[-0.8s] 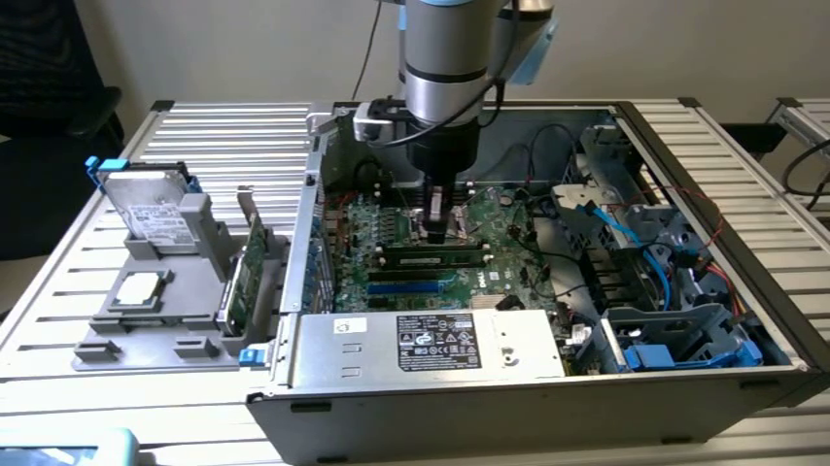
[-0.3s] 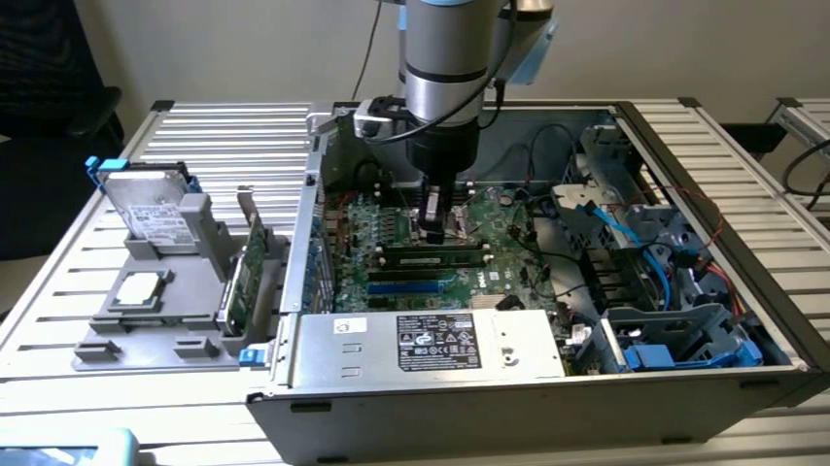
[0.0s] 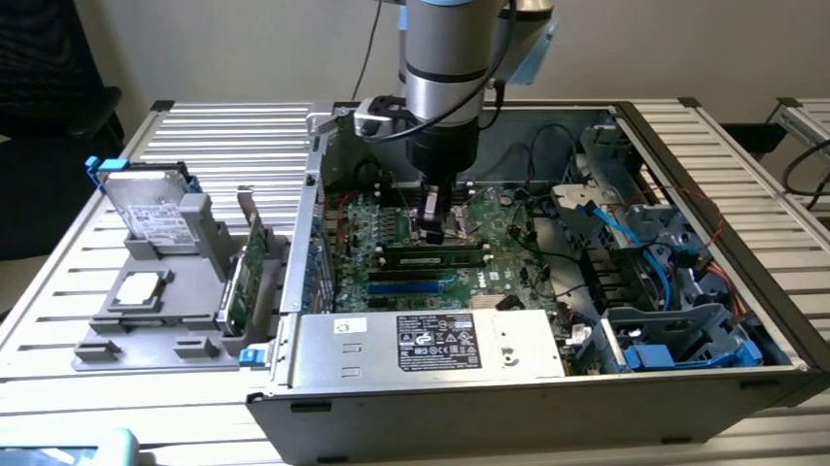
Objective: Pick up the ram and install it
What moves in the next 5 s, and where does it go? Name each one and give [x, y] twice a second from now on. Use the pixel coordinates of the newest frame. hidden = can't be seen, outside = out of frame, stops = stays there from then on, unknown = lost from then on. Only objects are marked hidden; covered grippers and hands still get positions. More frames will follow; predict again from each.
metal CPU socket lever: [442, 241] [442, 241] [442, 241] [448, 239] [458, 235] [467, 231] [477, 227] stops

